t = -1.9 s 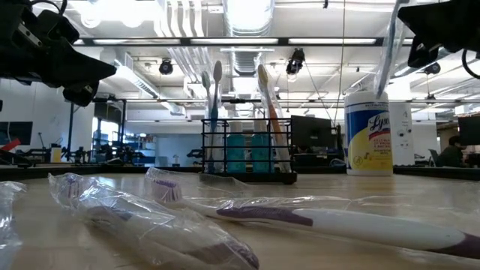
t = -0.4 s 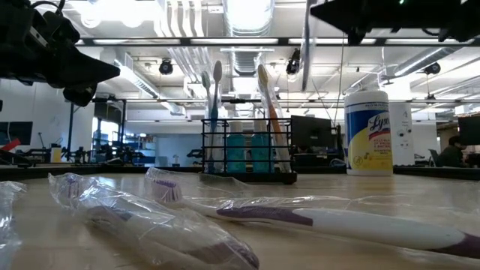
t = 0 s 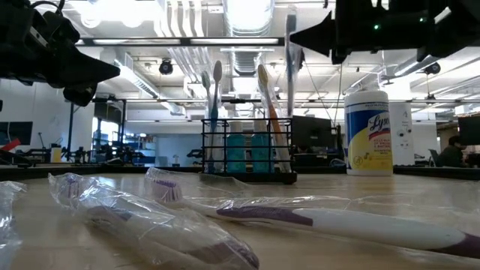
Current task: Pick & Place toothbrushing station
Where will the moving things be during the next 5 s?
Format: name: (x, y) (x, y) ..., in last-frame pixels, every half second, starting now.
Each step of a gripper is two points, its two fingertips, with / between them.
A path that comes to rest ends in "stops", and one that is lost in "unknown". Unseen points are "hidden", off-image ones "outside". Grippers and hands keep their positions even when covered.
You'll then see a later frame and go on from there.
wrapped blue-grey toothbrush: (292, 66) (278, 97) (276, 123) stops
robot's left gripper: (114, 76)/(114, 76) (114, 76)/(114, 76) (114, 76)/(114, 76) (114, 76)/(114, 76) (113, 76)/(113, 76) (112, 76)/(112, 75) (112, 75)/(112, 75) (105, 73)/(105, 73) stops
robot's right gripper: (290, 39)/(290, 39) (272, 62)/(272, 62) (266, 93)/(266, 93) (268, 103)/(268, 103) (274, 90)/(277, 93) (299, 9)/(299, 19) outside (369, 1)/(369, 1) (358, 17)/(358, 17) (318, 27)/(318, 27) (291, 51)/(291, 51)

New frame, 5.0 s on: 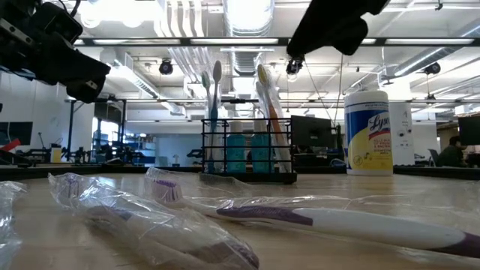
wrapped purple and white toothbrush: (319, 218) (319, 218) (319, 218) (319, 218) (322, 216) (311, 179) (320, 111) (328, 44) (363, 29) (391, 32) (392, 41)
robot's left gripper: (106, 74)/(106, 73) (109, 67)/(109, 67) (105, 72)/(104, 72) (99, 78)/(99, 78) (100, 76)/(99, 76) (99, 77)/(99, 77) (98, 81)/(98, 81) (96, 87)/(96, 86) (98, 86)/(97, 86) (106, 82)/(105, 81) (106, 82)/(106, 81)
robot's right gripper: (291, 51)/(291, 51) (245, 77)/(250, 86) (208, 113)/(229, 130) (199, 189)/(227, 197) (224, 219)/(240, 218) (223, 198)/(224, 198) (208, 33)/(209, 34) outside/(292, 0) outside (386, 1)/(386, 2) (388, 13)/(388, 13)

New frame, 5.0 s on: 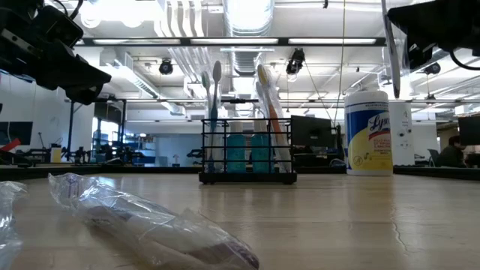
wrapped purple and white toothbrush: (392, 41) (392, 46) (377, 26) (301, 11) (248, 30) (232, 33) (232, 33) (232, 32) (203, 32) (152, 42) (125, 45)
robot's left gripper: (106, 82)/(106, 81) (110, 70)/(110, 70) (127, 43)/(123, 38) (163, 9)/outside outside outside outside outside outside (138, 7)/(137, 5) (113, 16)/(112, 15)
robot's right gripper: (388, 13)/(388, 13) (388, 20)/(388, 20) outside outside outside outside outside (224, 1)/(224, 2) outside/(229, 4) outside outside

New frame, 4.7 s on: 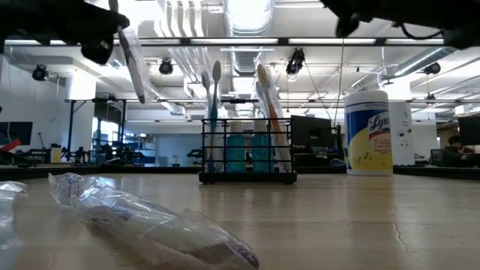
wrapped purple and white toothbrush: (128, 48) (123, 42) (138, 43) (183, 55) (198, 73) (205, 93) (212, 113) (211, 116) stops
robot's left gripper: (123, 15)/(122, 14) (113, 21)/(112, 20) (126, 14)/(125, 13) (178, 22)/(178, 21) (203, 26)/(203, 26) (212, 64)/(212, 63) (219, 88)/(219, 88) (213, 91)/(213, 90) (202, 72)/(200, 65) (144, 35)/(134, 24) (110, 49)/(110, 49)
robot's right gripper: outside outside outside outside outside outside outside outside outside outside (348, 2)/(348, 2)

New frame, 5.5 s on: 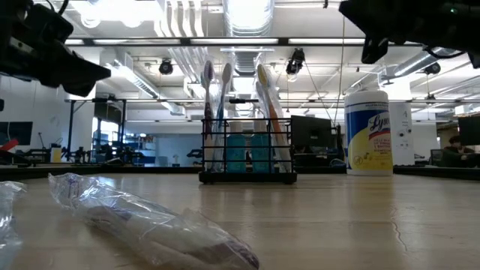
wrapped purple and white toothbrush: (152, 224) (152, 224) (152, 224) (152, 224) (152, 224) (158, 222) (156, 142) (146, 9) hidden (341, 11) (367, 50)
robot's right gripper: (340, 6)/(340, 6) (260, 9)/(260, 10) (160, 21)/(160, 21) (70, 113)/(102, 126) (61, 149)/(114, 163) (83, 209)/(130, 211) (118, 203)/(120, 203) outside outside outside (363, 17)/(363, 17)

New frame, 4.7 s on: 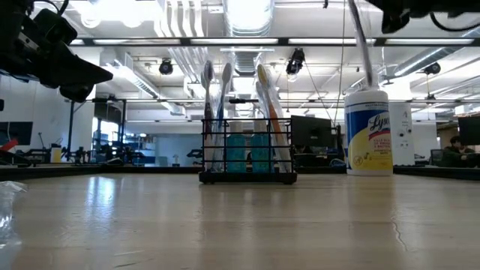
wrapped purple and white toothbrush: (361, 36) (371, 59) (362, 44) (323, 39) (284, 41) (279, 64) (273, 81) (270, 100) (277, 118) stops
robot's right gripper: outside (363, 31)/(363, 31) (356, 12)/(356, 12) outside (281, 16)/(281, 16) (275, 32)/(275, 32) (261, 55)/(261, 55) (267, 80)/(267, 80) (276, 109)/(276, 109) (274, 107)/(274, 108) (282, 73)/(283, 80)

